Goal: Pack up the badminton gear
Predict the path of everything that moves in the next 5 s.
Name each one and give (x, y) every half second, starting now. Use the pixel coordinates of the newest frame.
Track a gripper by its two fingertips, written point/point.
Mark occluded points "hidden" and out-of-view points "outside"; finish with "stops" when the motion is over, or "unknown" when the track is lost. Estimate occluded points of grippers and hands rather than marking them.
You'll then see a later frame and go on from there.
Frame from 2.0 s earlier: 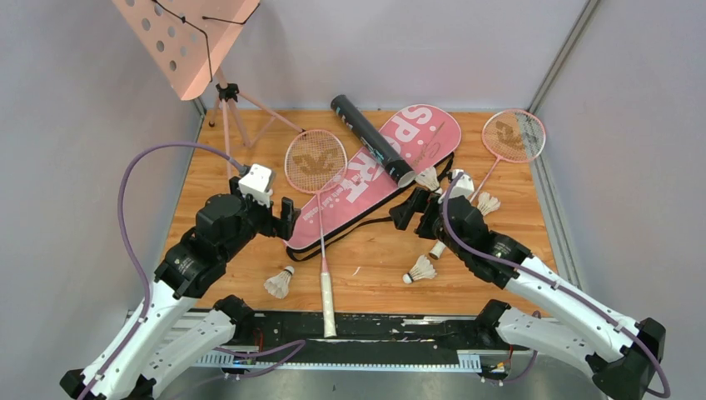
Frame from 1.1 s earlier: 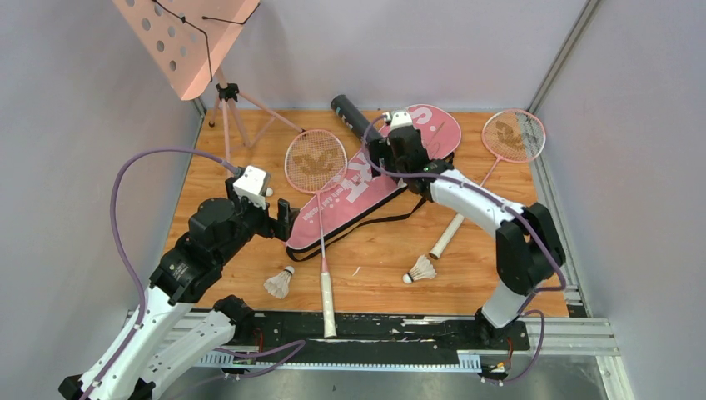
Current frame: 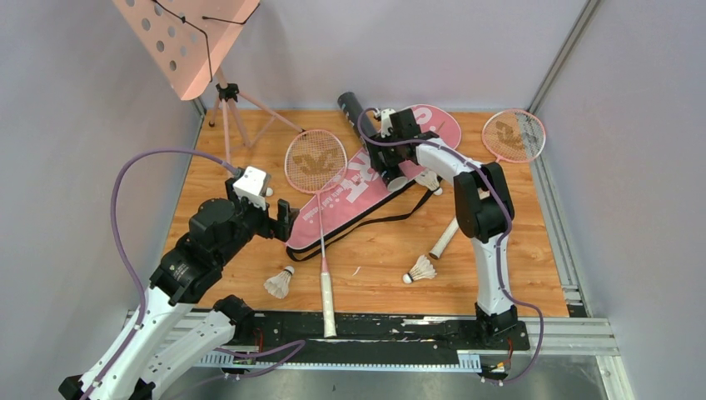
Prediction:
black shuttlecock tube: (372, 141) (374, 143) (380, 156) (384, 194) (365, 222) (351, 238) (342, 241) (331, 242) (319, 242) stops
translucent round tube lid: (398, 183) (400, 184) (406, 197) (417, 244) (419, 277) (417, 286) (415, 280) (398, 251) (382, 231) stops
robot's left gripper: (266, 196)/(298, 209) (255, 194)/(289, 204) (260, 185)/(291, 202) (345, 193)/(347, 229) (367, 212)/(357, 241) (364, 219)/(353, 246) (356, 226)/(347, 248) (327, 228)/(329, 255) (308, 232)/(315, 257) stops
robot's right gripper: (375, 165)/(396, 157) (377, 164)/(396, 159) (381, 173)/(400, 172) (386, 219)/(404, 219) (378, 254)/(392, 248) (370, 265)/(383, 257) (367, 264)/(381, 253) (391, 238)/(404, 227) (386, 240)/(390, 236) (376, 241)/(377, 239) (380, 239)/(381, 239)

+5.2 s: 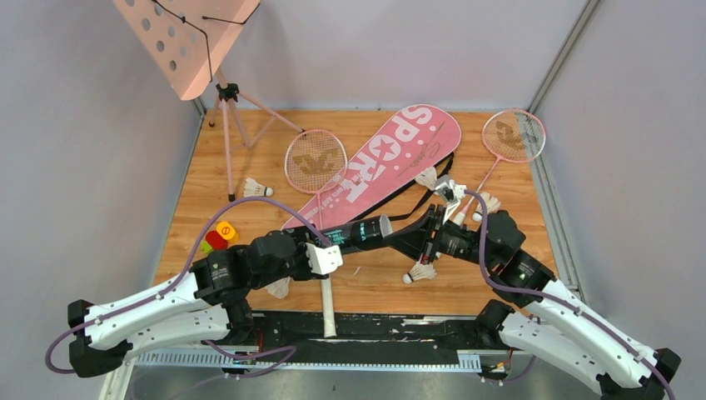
black shuttlecock tube: (323, 241) (328, 241) (324, 240) (309, 231) (292, 209) (294, 211) (297, 214) (299, 216) (301, 217) (304, 220) (310, 230)
translucent round tube lid: (385, 228) (391, 229) (400, 223) (401, 217) (390, 250) stops
white shuttlecock: (420, 271) (420, 271) (420, 271) (420, 271) (420, 271) (420, 271) (420, 271) (420, 271) (417, 269) (411, 259) (406, 234)
robot's left gripper: (312, 230)/(320, 256) (317, 230)/(324, 256) (310, 232)/(317, 257) (292, 222)/(303, 246) (266, 208)/(284, 228) (269, 209)/(287, 229) (273, 210)/(289, 231) (276, 212)/(291, 233) (278, 212)/(293, 234) (280, 214)/(294, 235) (297, 224)/(307, 249)
robot's right gripper: (383, 238)/(384, 237) (391, 238)/(392, 237) (401, 233)/(402, 232) (400, 221)/(401, 220) (382, 243)/(383, 243) (381, 237)/(392, 238) (420, 238)/(434, 243) (414, 253)/(433, 261) (414, 258)/(421, 261) (414, 253)/(415, 253) (416, 220)/(417, 220)

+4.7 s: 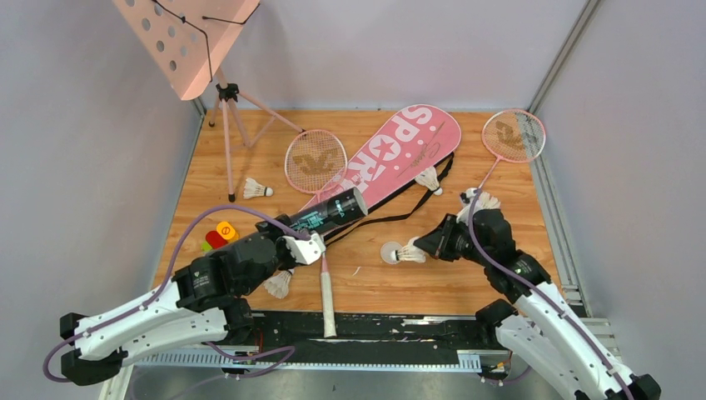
black shuttlecock tube: (306, 223) (314, 235) stops
white shuttlecock: (409, 253) (404, 222) (392, 222) (377, 228) hidden hidden hidden hidden hidden hidden hidden
robot's left gripper: (286, 217)/(299, 239) (301, 228)/(309, 252) (302, 229)/(310, 253) (303, 229)/(311, 254) (304, 231)/(311, 255) (304, 231)/(311, 256) (300, 228)/(309, 252) stops
robot's right gripper: (415, 243)/(416, 243) (415, 212)/(415, 212) (406, 212)/(406, 212) (386, 225)/(386, 224) (375, 226)/(375, 226) (366, 229)/(367, 229) (383, 225)/(388, 224) (397, 211)/(408, 212) (446, 181)/(461, 190) (478, 170)/(498, 182) (474, 175)/(491, 183)

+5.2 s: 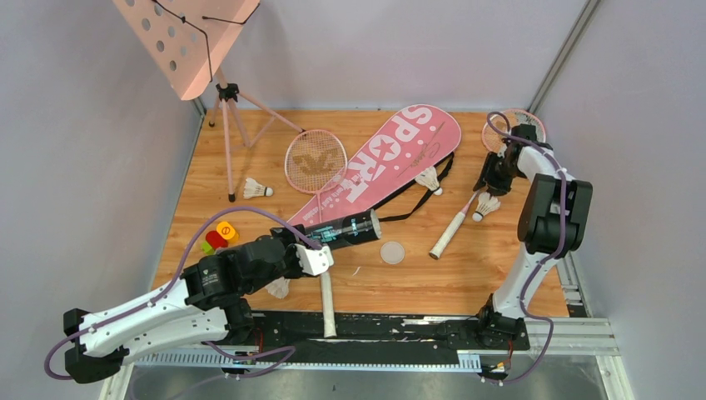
black shuttlecock tube: (317, 236) (317, 236) (317, 237) (317, 238) (318, 239) (317, 238) (315, 238) (314, 238) (315, 236) (305, 222) (268, 201)
white shuttlecock: (485, 206) (484, 190) (455, 193) (413, 214) (395, 222) (382, 225) hidden hidden hidden hidden hidden
robot's left gripper: (300, 227)/(309, 252) (301, 227)/(309, 252) (301, 228)/(310, 253) (304, 229)/(311, 254) (304, 230)/(311, 254) (303, 229)/(311, 254) (301, 228)/(309, 252) (300, 228)/(308, 252) (301, 227)/(310, 251) (289, 219)/(301, 241) (230, 201)/(256, 214)
robot's right gripper: (476, 190)/(485, 194) (488, 175)/(489, 176) (462, 176)/(463, 177) (415, 200)/(416, 200) (408, 206)/(409, 206) (390, 212)/(390, 211) (376, 216)/(376, 216) (366, 221)/(366, 221) (368, 220)/(370, 219) (378, 218)/(383, 217) (319, 250)/(333, 243)

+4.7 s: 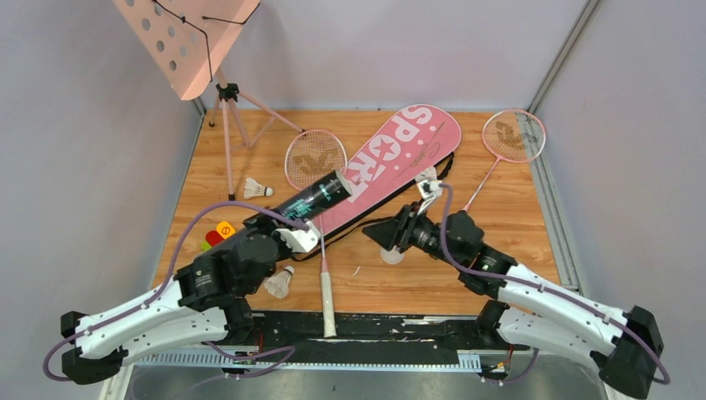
black shuttlecock tube: (296, 211) (243, 191) (243, 191) (247, 191) (250, 192) (266, 202) (301, 228) (323, 242) (321, 247) (320, 249) (311, 249)
white shuttlecock: (279, 283) (279, 283) hidden hidden hidden (324, 240) (400, 225) (419, 241) (399, 255) (386, 252) (382, 251)
robot's left gripper: (269, 208)/(286, 228) (220, 202)/(248, 213) (220, 202)/(248, 213) (223, 202)/(250, 213) (225, 201)/(252, 214) (244, 203)/(267, 219) (293, 218)/(305, 243) (314, 227)/(319, 254) (320, 230)/(324, 257) (319, 233)/(322, 260) (314, 232)/(319, 259)
robot's right gripper: (363, 230)/(369, 227) (285, 268)/(302, 256) (265, 287)/(284, 269) (273, 281)/(289, 268) (297, 270)/(298, 269) (319, 240)/(320, 240) (411, 214)/(411, 214) (430, 237)/(430, 236) (405, 248)/(406, 247) (385, 249)/(392, 242) (386, 249)/(397, 237)

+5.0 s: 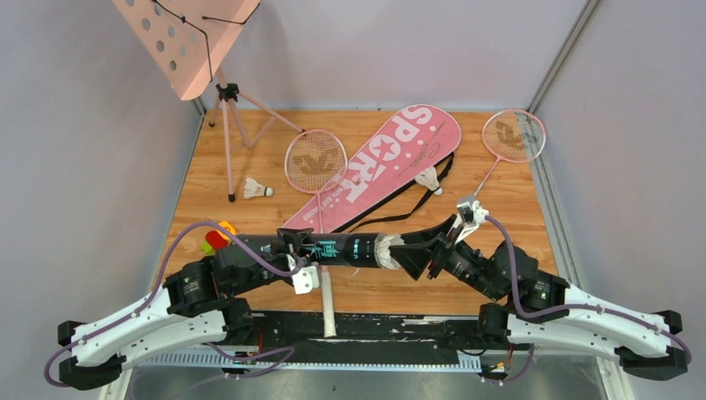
black shuttlecock tube: (310, 249) (311, 251) (310, 253) (304, 245) (296, 229) (283, 219) (282, 219) (283, 219) (286, 221) (292, 225) (297, 230)
white shuttlecock: (429, 180) (429, 180) (429, 180) (429, 180) (429, 180) hidden (429, 180) (430, 180) (430, 165) (412, 189) (405, 214)
robot's left gripper: (314, 232)/(319, 259) (315, 234)/(319, 261) (313, 236)/(317, 262) (308, 230)/(314, 255) (290, 213)/(301, 236) (274, 206)/(289, 227) (273, 205)/(288, 226) (274, 206)/(289, 227) (277, 207)/(292, 229) (287, 212)/(300, 234) (291, 214)/(303, 238)
robot's right gripper: (386, 248)/(398, 237) (365, 249)/(381, 235) (353, 252)/(369, 236) (356, 254)/(375, 233) (375, 221)/(400, 211) (423, 177)/(440, 184) (423, 159)/(435, 169) (432, 175)/(435, 177) (440, 168)/(441, 169) (419, 188)/(420, 188) (420, 212)/(421, 211)

